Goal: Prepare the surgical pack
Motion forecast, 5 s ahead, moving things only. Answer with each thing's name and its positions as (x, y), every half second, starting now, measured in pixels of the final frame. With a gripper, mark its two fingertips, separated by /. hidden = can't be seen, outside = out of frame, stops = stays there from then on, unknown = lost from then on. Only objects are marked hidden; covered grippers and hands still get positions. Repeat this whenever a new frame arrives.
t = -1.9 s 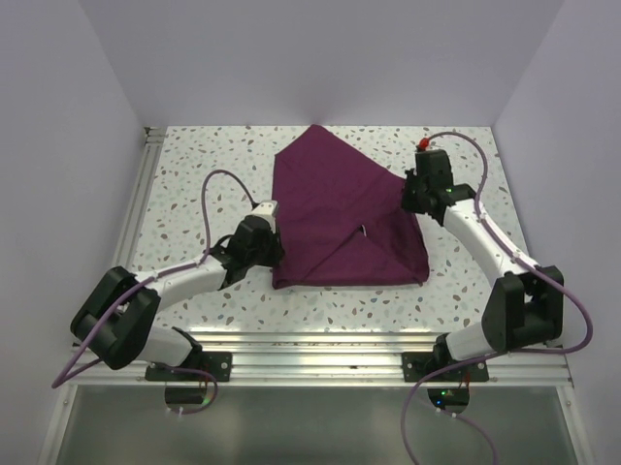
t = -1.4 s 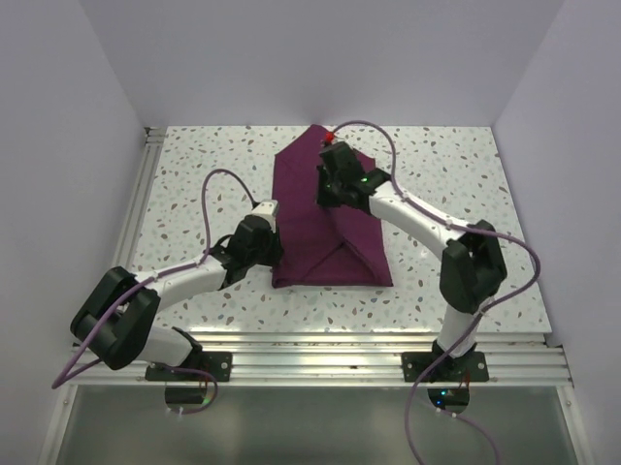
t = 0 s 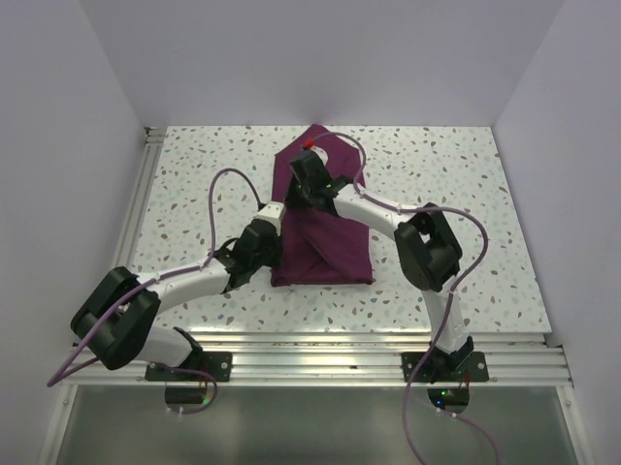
robot's left gripper: (278, 248)/(281, 249) (278, 248)/(281, 249) (272, 246)/(285, 249) (271, 226)/(291, 228) (291, 220)/(308, 223) (290, 217)/(302, 219) (288, 217)/(296, 218) (289, 218)/(296, 219) (290, 219)/(296, 219) (290, 219)/(296, 219) (264, 204)/(279, 204)
robot's right gripper: (285, 198)/(285, 198) (277, 208)/(283, 209) (287, 175)/(307, 179) (350, 245)/(361, 245) (362, 266)/(365, 266) (351, 273)/(352, 272) (349, 241)/(357, 240) (357, 192)/(361, 193) (356, 181)/(356, 181) (362, 163)/(362, 163) (364, 150)/(367, 153)

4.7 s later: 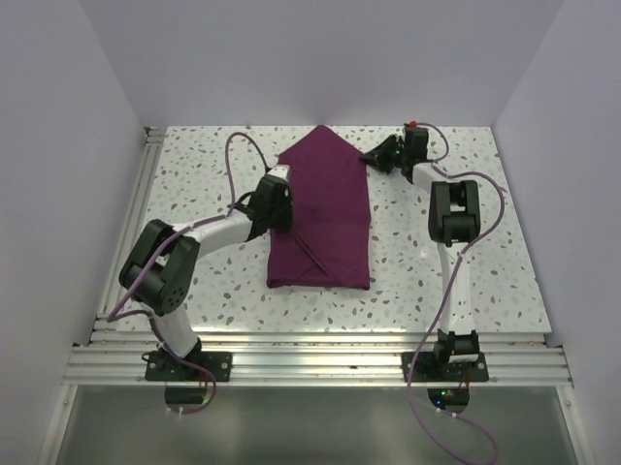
robot's left gripper: (279, 217)/(290, 218) (259, 184)/(271, 182) (270, 191)/(276, 190) (283, 180)/(286, 179) (278, 166)/(278, 166) (267, 158)/(272, 155) (266, 170)/(275, 166) (273, 169)/(281, 165) (280, 163)/(283, 162) stops
robot's right gripper: (362, 158)/(364, 160) (365, 160)/(366, 161) (367, 180)/(367, 180) (368, 204)/(368, 204) (368, 203)/(368, 203) (367, 197)/(368, 198) (362, 182)/(368, 187) (364, 171)/(371, 177) (362, 160)/(367, 165) (359, 160)/(359, 160) (363, 160)/(363, 160)

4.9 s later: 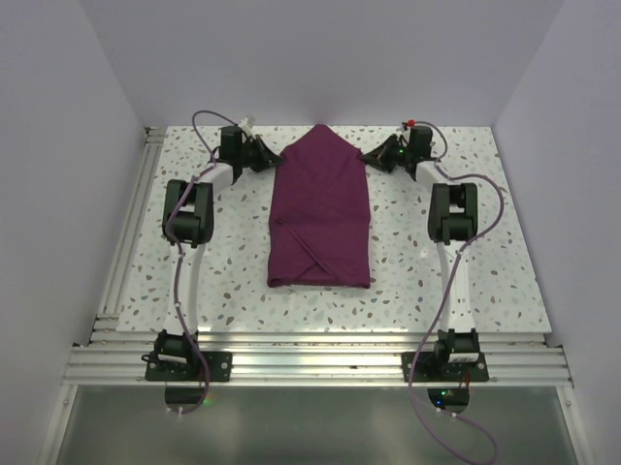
maroon surgical wrap cloth: (320, 212) (320, 212) (319, 211) (319, 214) (317, 219) (319, 234) (319, 247) (319, 253) stops
robot's left gripper: (281, 161)/(281, 161) (277, 161)/(277, 161) (275, 151)/(275, 151) (268, 152)/(268, 152) (262, 161)/(262, 161) (265, 189)/(265, 189) (266, 240)/(266, 240) (263, 265)/(269, 264) (254, 262)/(266, 260) (257, 273)/(271, 270) (273, 263)/(276, 262)
robot's right gripper: (362, 160)/(362, 160) (365, 157)/(365, 157) (367, 148)/(367, 148) (371, 145)/(371, 145) (374, 159)/(374, 159) (377, 186)/(377, 186) (377, 231)/(377, 231) (376, 264)/(378, 265) (377, 252)/(391, 259) (366, 250)/(380, 258) (363, 256)/(367, 258)

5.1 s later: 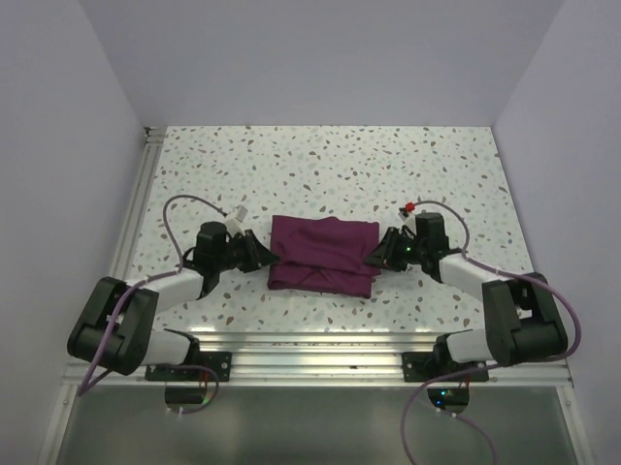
maroon surgical wrap cloth: (323, 256) (330, 253) (331, 253) (333, 254) (336, 255) (339, 255) (339, 253) (340, 248) stops
robot's left gripper: (276, 258)/(278, 258) (284, 227)/(289, 227) (250, 229)/(264, 226) (268, 279)/(278, 277) (280, 272)/(288, 270) (288, 258)/(296, 256) (288, 252)/(295, 250) (292, 267)/(298, 265) (304, 257)/(309, 255) (306, 275)/(310, 273) (306, 278)/(308, 276)
robot's right gripper: (364, 261)/(367, 262) (358, 284)/(375, 289) (375, 268)/(396, 269) (339, 253)/(361, 245) (315, 255)/(335, 242) (321, 252)/(334, 244) (329, 244)/(329, 244) (324, 236)/(324, 236) (320, 235)/(320, 235) (321, 230)/(321, 230) (321, 228)/(322, 228)

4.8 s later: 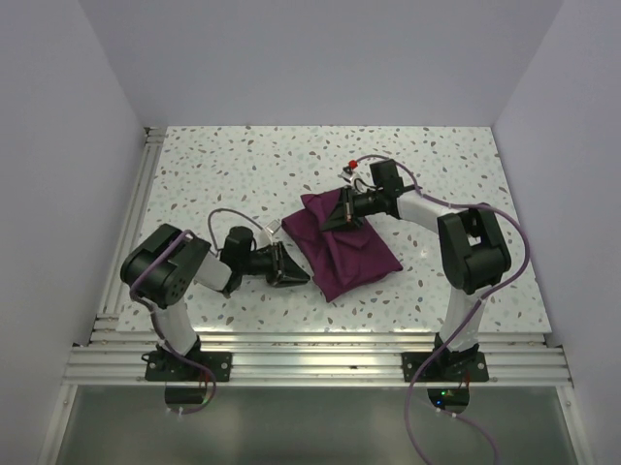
robot's left gripper: (307, 279)/(310, 276) (307, 282)/(309, 279) (318, 270)/(320, 268) (321, 267)/(322, 265) (322, 266)/(323, 264) (321, 266)/(323, 264) (320, 266)/(322, 264) (301, 269)/(306, 265) (269, 247)/(278, 244) (264, 226)/(277, 224) (258, 220)/(271, 219)
robot's right gripper: (321, 229)/(321, 229) (320, 228)/(320, 228) (317, 236)/(317, 236) (309, 234)/(309, 234) (300, 235)/(300, 235) (299, 241)/(299, 241) (300, 243)/(300, 243) (303, 248)/(303, 248) (295, 247)/(303, 252) (337, 208)/(353, 213) (339, 239)/(358, 244)

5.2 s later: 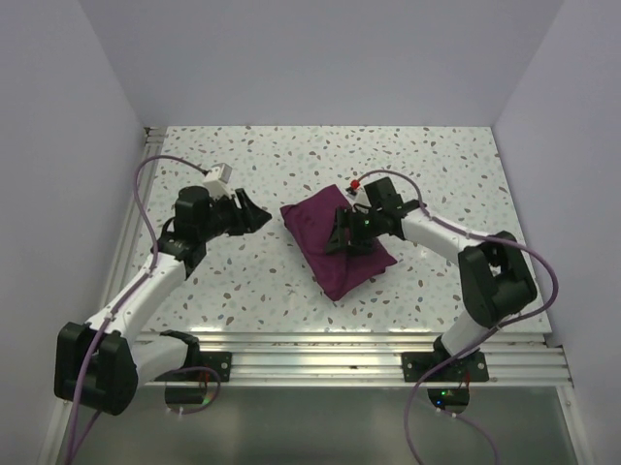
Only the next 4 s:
maroon surgical wrap cloth: (337, 242) (332, 247) (326, 248) (317, 252) (315, 253) (314, 262) (314, 269) (314, 269) (309, 269)
robot's left gripper: (256, 216)/(270, 215) (252, 213)/(267, 211) (263, 208)/(277, 205) (272, 204)/(285, 202) (279, 222)/(281, 221) (268, 245)/(268, 245) (263, 273)/(263, 273) stops
robot's right gripper: (325, 251)/(341, 254) (285, 279)/(296, 275) (308, 263)/(327, 257) (345, 273)/(369, 278) (356, 271)/(369, 277) (368, 270)/(369, 271) (365, 251)/(381, 258) (355, 272)/(369, 274) (348, 282)/(350, 282)

